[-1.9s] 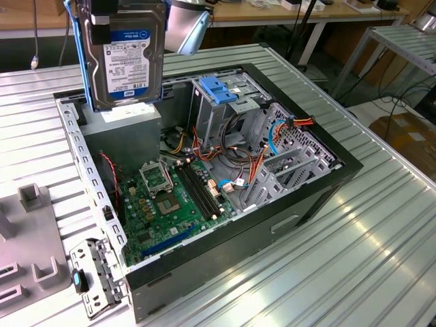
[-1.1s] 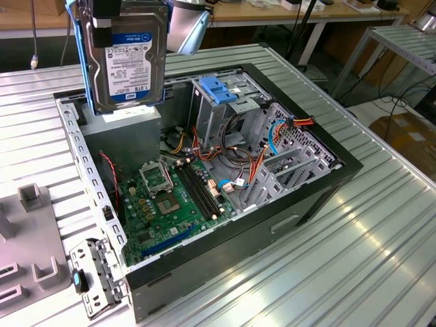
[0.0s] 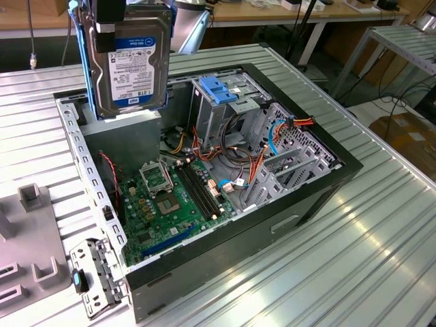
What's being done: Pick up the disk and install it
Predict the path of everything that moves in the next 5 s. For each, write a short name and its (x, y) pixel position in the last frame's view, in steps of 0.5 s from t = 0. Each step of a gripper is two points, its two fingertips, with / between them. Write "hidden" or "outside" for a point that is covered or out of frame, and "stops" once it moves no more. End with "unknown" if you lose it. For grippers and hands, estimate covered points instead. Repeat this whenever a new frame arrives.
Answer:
hard disk in blue caddy: (126, 62) (128, 64) (130, 66) (132, 70) (135, 73) (137, 77) (140, 80) (146, 81) (152, 81) (158, 82) (164, 83)
gripper: (101, 40)/(108, 52) (102, 42)/(110, 54) (104, 45)/(112, 57) (106, 48)/(113, 60) (109, 53)/(117, 66) (112, 56)/(120, 69) (114, 59)/(122, 73) (116, 62)/(125, 76) (124, 62)/(133, 76) (135, 61)/(144, 74) (141, 62)/(151, 76)

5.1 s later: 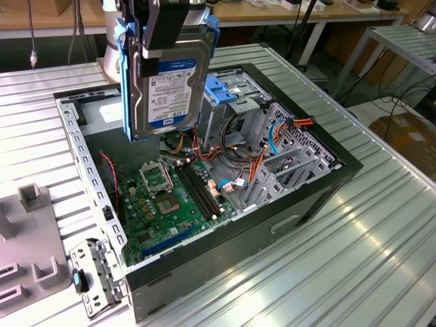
hard disk in blue caddy: (166, 83) (175, 92) (183, 98) (192, 97) (204, 97) (213, 103) (224, 106) (240, 104) (253, 102) stops
gripper: (142, 63)/(151, 77) (149, 73)/(159, 87) (157, 78)/(167, 92) (173, 76)/(183, 90) (182, 77)/(193, 91) (189, 84)/(200, 98) (203, 87)/(214, 102) (227, 84)/(239, 98) (234, 84)/(247, 98) stops

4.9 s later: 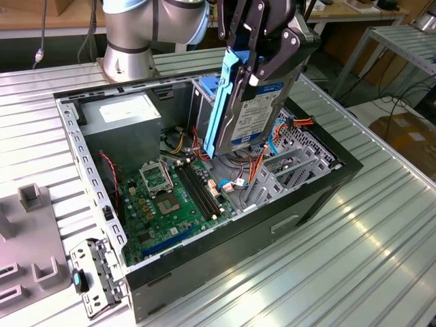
hard disk in blue caddy: (253, 102) (258, 101) (263, 103) (266, 106) (273, 107) (279, 108) (281, 109) (281, 109) (281, 109) (284, 108) (289, 107)
gripper: (235, 84)/(247, 98) (241, 83)/(254, 96) (245, 83)/(258, 96) (249, 87)/(262, 100) (258, 92)/(271, 106) (265, 91)/(278, 104) stops

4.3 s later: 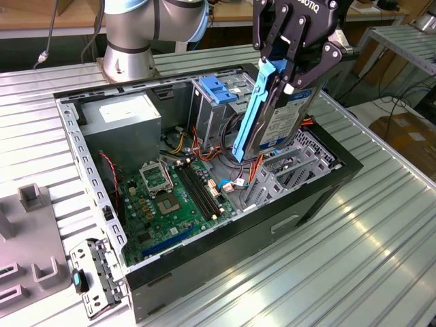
hard disk in blue caddy: (281, 109) (287, 107) (293, 106) (298, 104) (306, 102) (315, 99) (316, 99) (317, 99) (317, 99) (316, 103) (316, 107)
gripper: (266, 91)/(279, 104) (267, 91)/(280, 104) (272, 89)/(286, 102) (280, 87)/(294, 100) (290, 85)/(303, 97) (301, 83)/(314, 94) stops

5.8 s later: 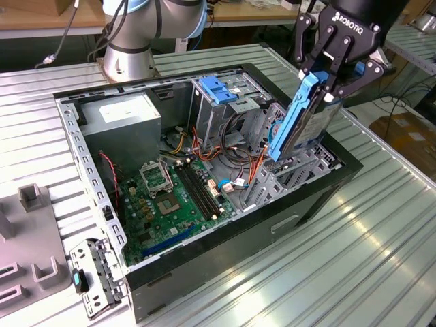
hard disk in blue caddy: (315, 114) (313, 117) (311, 121) (310, 124) (310, 125) (309, 125) (308, 127) (304, 136) (301, 140) (298, 145) (293, 153)
gripper: (304, 97)/(317, 109) (303, 101)/(316, 113) (301, 104)/(314, 116) (299, 107)/(312, 119) (298, 108)/(311, 120) (298, 109)/(311, 120) (298, 109)/(311, 121) (293, 118)/(305, 130) (291, 123)/(303, 135) (289, 127)/(301, 139) (286, 133)/(298, 144)

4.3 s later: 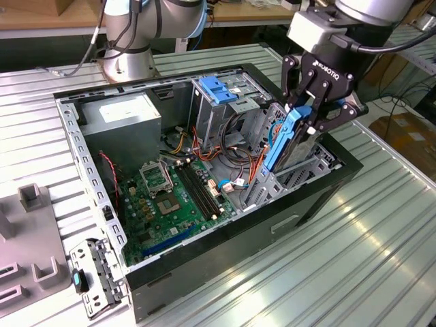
hard disk in blue caddy: (300, 142) (295, 150) (290, 158) (285, 166) (280, 173) (278, 176) stops
gripper: (290, 126)/(301, 137) (288, 130)/(299, 141) (286, 133)/(297, 145) (286, 133)/(297, 145) (285, 132)/(299, 146) (286, 138)/(294, 147) (289, 146)/(289, 146) (289, 146)/(289, 146) (289, 146)/(289, 146) (290, 145)/(290, 146) (293, 144)/(294, 145)

